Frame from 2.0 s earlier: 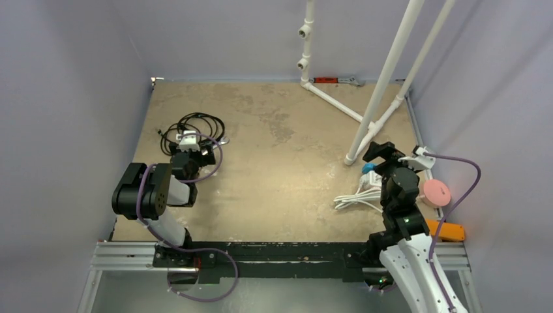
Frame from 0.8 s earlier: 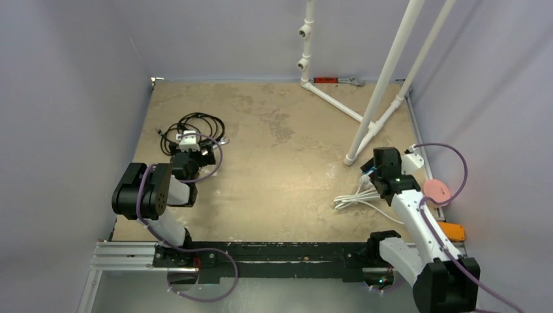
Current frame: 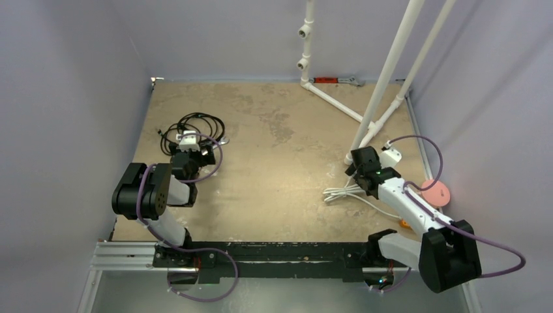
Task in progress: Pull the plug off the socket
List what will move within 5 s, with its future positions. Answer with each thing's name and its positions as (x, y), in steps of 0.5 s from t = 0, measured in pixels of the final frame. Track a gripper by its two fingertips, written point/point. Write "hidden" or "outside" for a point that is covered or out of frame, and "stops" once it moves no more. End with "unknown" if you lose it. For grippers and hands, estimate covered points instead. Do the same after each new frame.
white cube socket adapter: hidden hidden (332, 180) (308, 187) (279, 183) (276, 173) (280, 170) stops
blue plug: hidden (364, 163) (333, 168) (303, 178) (272, 176) (270, 165) (274, 161) stops
pink square plug: hidden hidden (344, 171) (320, 178) (289, 174) (287, 164) (291, 163) (293, 167) stops
orange power strip: (423, 228) (408, 225) hidden (363, 216) (347, 212) (344, 208) stops
pink round power socket: (435, 193) (435, 193) (413, 188) (385, 185) (356, 178) (354, 174) (356, 176) stops
bundled white cable: (347, 192) (337, 188) (315, 200) (290, 215) (265, 213) (262, 201) (264, 197) stops
coiled pink cable: hidden (387, 181) (366, 182) (338, 184) (311, 179) (308, 170) (311, 169) (312, 171) stops
robot's left gripper: (187, 145)/(212, 146) (187, 145)/(212, 146) (187, 145)/(212, 146) (187, 145)/(212, 146) (187, 145)/(212, 146) (173, 133)/(198, 127) (189, 123)/(211, 115) (250, 139)/(269, 143) (259, 163)/(278, 166) stops
robot's right gripper: (354, 172)/(373, 188) (348, 181)/(361, 192) (337, 197)/(337, 198) (316, 208)/(316, 208) (280, 199)/(281, 199) (283, 185)/(285, 185) (280, 174)/(301, 175) (288, 165)/(311, 164) (284, 157)/(303, 154) (287, 159)/(301, 157) (288, 157)/(293, 156)

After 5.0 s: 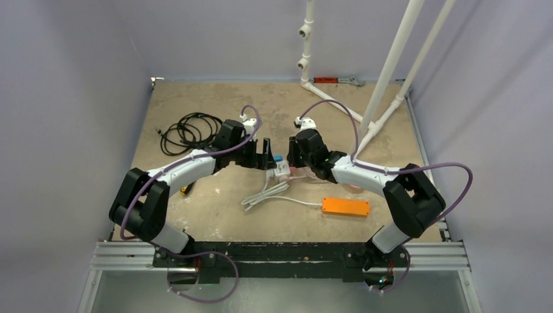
white cube socket adapter: (282, 171) (282, 172) (287, 176) (291, 178) (293, 182) stops
blue plug: (276, 160) (276, 160) (280, 166) (284, 168) (284, 175) (286, 182) stops
orange power strip: (346, 207) (346, 207) (350, 207) (356, 208) (360, 208) stops
bundled white cable: (264, 195) (265, 196) (269, 202) (274, 204) (279, 209) (285, 213) stops
coiled pink cable: (313, 173) (313, 173) (315, 178) (317, 178) (319, 171) (320, 160) stops
robot's left gripper: (257, 162)/(276, 166) (257, 158)/(276, 163) (255, 153)/(274, 157) (261, 149)/(277, 154) (270, 156)/(285, 164) (274, 162)/(288, 172) (284, 167)/(294, 179) (283, 168)/(297, 183) (287, 172)/(301, 187) (291, 178)/(300, 188) (287, 176)/(297, 187)
robot's right gripper: (288, 157)/(293, 156) (286, 158)/(292, 157) (293, 162)/(297, 162) (298, 159)/(302, 158) (296, 165)/(300, 163) (303, 163)/(307, 162) (301, 165)/(305, 164) (302, 164)/(306, 163) (302, 166)/(306, 164) (302, 166)/(306, 165) (304, 159)/(313, 159)

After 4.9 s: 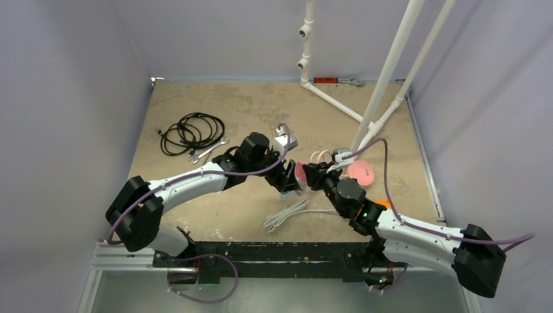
white cube socket adapter: (296, 183) (288, 182) (281, 181) (276, 180) (275, 180) (279, 175) (293, 167) (293, 170) (289, 175) (286, 177) (281, 179)
blue plug: (287, 186) (281, 182) (276, 179) (272, 177) (270, 177) (273, 173) (284, 169) (284, 175) (280, 180) (278, 182) (274, 182)
pink square plug: (301, 171) (296, 173) (291, 174) (287, 174) (286, 174) (289, 169) (304, 161) (304, 164) (301, 167) (301, 166) (304, 160)
orange power strip: (366, 208) (356, 208) (346, 208) (340, 208) (337, 208) (340, 209) (350, 214) (350, 215) (348, 215) (346, 215) (340, 214)
pink round power socket: (361, 174) (352, 176) (344, 179) (338, 180) (337, 180) (341, 179) hidden hidden (357, 177) stops
bundled white cable: (286, 214) (275, 211) (264, 207) (257, 204) (255, 203) (260, 197) (274, 184) (275, 182) (274, 182) (273, 182) (268, 181)
coiled pink cable: (321, 161) (315, 166) (309, 171) (305, 174) (304, 174) (311, 173) hidden hidden hidden hidden hidden
robot's left gripper: (289, 176)/(299, 187) (278, 176)/(288, 189) (273, 173)/(283, 187) (269, 169)/(281, 183) (268, 168)/(279, 182) (267, 167)/(279, 181) (265, 144)/(282, 158) (278, 158)/(292, 166) (280, 166)/(293, 171) (283, 169)/(294, 173) (278, 174)/(290, 178)
robot's right gripper: (304, 164)/(309, 163) (296, 146)/(315, 144) (285, 157)/(299, 153) (283, 163)/(295, 159) (282, 165)/(291, 162) (281, 163)/(283, 162) (304, 156)/(307, 155) (300, 161)/(303, 160) (299, 165)/(303, 163) (298, 166)/(302, 165) (303, 158)/(307, 156)

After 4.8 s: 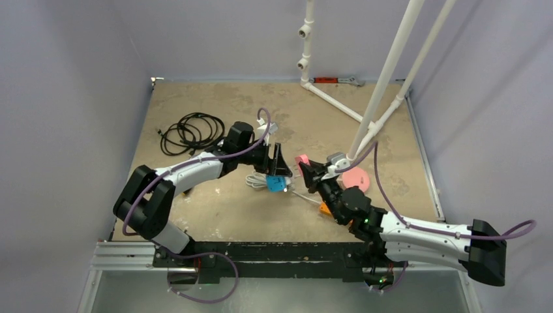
white cube socket adapter: (283, 179) (278, 179) (273, 179) (270, 178) (270, 178) (269, 178) (268, 177) (267, 176) (264, 172) hidden hidden
blue plug: (276, 182) (271, 182) (266, 182) (263, 182) (263, 182) (262, 181) (261, 180) (260, 179) (258, 175) (257, 172) hidden
pink square plug: (302, 162) (307, 156) (313, 150) hidden hidden hidden hidden hidden (315, 135) stops
orange power strip: (342, 214) (336, 212) (329, 210) (327, 209) (326, 208) (325, 208) (323, 208) (321, 207) (316, 204) (311, 202) (311, 201)
pink round power socket: (355, 180) hidden hidden (340, 186) (340, 185) (339, 184) (337, 184) (334, 183) hidden (333, 182) (333, 182)
bundled white cable: (270, 182) (263, 180) (257, 178) (253, 178) (252, 178) (251, 177) (249, 176) (248, 174) (243, 174) stops
coiled pink cable: hidden hidden (310, 182) (308, 180) (306, 180) (304, 180) (302, 178) (300, 177) (296, 176) hidden hidden
robot's left gripper: (280, 171)/(292, 175) (278, 175)/(290, 178) (270, 168)/(283, 172) (266, 167)/(280, 172) (263, 166)/(278, 171) (263, 166)/(278, 171) (263, 166)/(278, 171) (261, 163)/(276, 169) (254, 163)/(270, 165) (256, 163)/(271, 162) (246, 152)/(265, 153)
robot's right gripper: (301, 161)/(305, 160) (302, 158)/(306, 157) (311, 148)/(315, 147) (299, 137)/(303, 137) (307, 125)/(311, 125) (315, 124)/(322, 124) (307, 125)/(322, 125) (293, 122)/(309, 120) (281, 144)/(300, 138) (262, 163)/(283, 154) (252, 168)/(274, 158)

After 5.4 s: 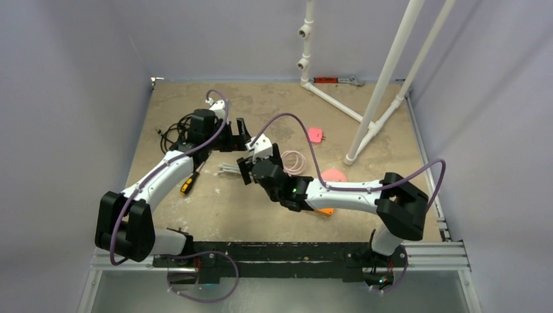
white cube socket adapter: hidden hidden hidden hidden hidden (277, 170) (282, 172) (282, 172) (282, 172) (283, 169) (289, 149)
blue plug: hidden hidden hidden hidden hidden hidden hidden (289, 159) (289, 159) (289, 156) (293, 135)
orange power strip: (311, 201) (311, 201) (311, 201) (311, 201) (314, 202) (327, 207) (330, 208) (330, 208) (330, 208) (331, 208) (340, 209)
pink round power socket: (333, 182) (333, 182) (333, 182) (332, 182) (335, 182) (346, 185) (348, 186) (350, 185) stops
bundled white cable: (241, 172) (242, 172) (242, 171) (242, 171) (244, 172) (255, 177) (257, 179) (257, 179) (257, 179) (259, 178) (274, 168)
coiled pink cable: (293, 162) (292, 162) (291, 162) (291, 163) (291, 166) hidden (306, 177) (308, 177) (308, 177) (308, 177) hidden
robot's left gripper: (233, 142)/(254, 142) (223, 140)/(245, 138) (214, 136)/(238, 133) (213, 136)/(237, 133) (214, 136)/(237, 133) (230, 142)/(250, 141) (239, 146)/(257, 146) (238, 146)/(257, 145) (238, 145)/(257, 145) (238, 145)/(257, 145) (255, 151)/(271, 155)
robot's right gripper: (244, 164)/(265, 155) (249, 158)/(268, 150) (248, 151)/(263, 143) (254, 147)/(267, 140) (264, 139)/(267, 138) (283, 144)/(287, 144) (288, 149)/(292, 149) (279, 140)/(297, 140) (281, 149)/(296, 147) (286, 152)/(290, 152) (290, 134)/(294, 134)

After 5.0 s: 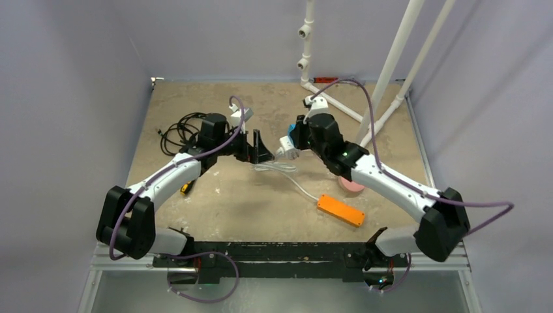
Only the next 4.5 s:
white cube socket adapter: (289, 147) (289, 153) (289, 157) (287, 159) (286, 161) (281, 159) (271, 150) (261, 147) (257, 147) (257, 148)
blue plug: (294, 133) (297, 143) (296, 149) (294, 151) (292, 153) (293, 150) (297, 142) hidden hidden hidden
orange power strip: (340, 209) (342, 210) (344, 211) (344, 211) (344, 211) (340, 210) (328, 207) (318, 203) (313, 201) (313, 201)
pink round power socket: (351, 181) hidden hidden hidden hidden hidden (317, 165) (310, 160) (303, 156) (303, 156)
bundled white cable: (275, 167) (272, 173) (272, 178) (271, 182) (270, 185) (265, 184) (256, 177) (244, 174) (239, 173) (239, 173)
coiled pink cable: hidden hidden hidden hidden hidden hidden (286, 140) (279, 139) (273, 138) (272, 138)
robot's left gripper: (258, 152)/(273, 157) (270, 151)/(280, 157) (280, 164)/(286, 164) (282, 165)/(286, 164) (282, 166)/(286, 165) (276, 171)/(282, 169) (273, 171)/(279, 168) (249, 151)/(258, 149) stops
robot's right gripper: (292, 132)/(295, 131) (295, 145)/(298, 143) (295, 148)/(298, 146) (291, 150)/(294, 148) (289, 151)/(292, 149) (290, 146)/(293, 143) (292, 143)/(295, 141) (302, 124)/(306, 124) (314, 129)/(318, 129) (326, 131)/(329, 130)

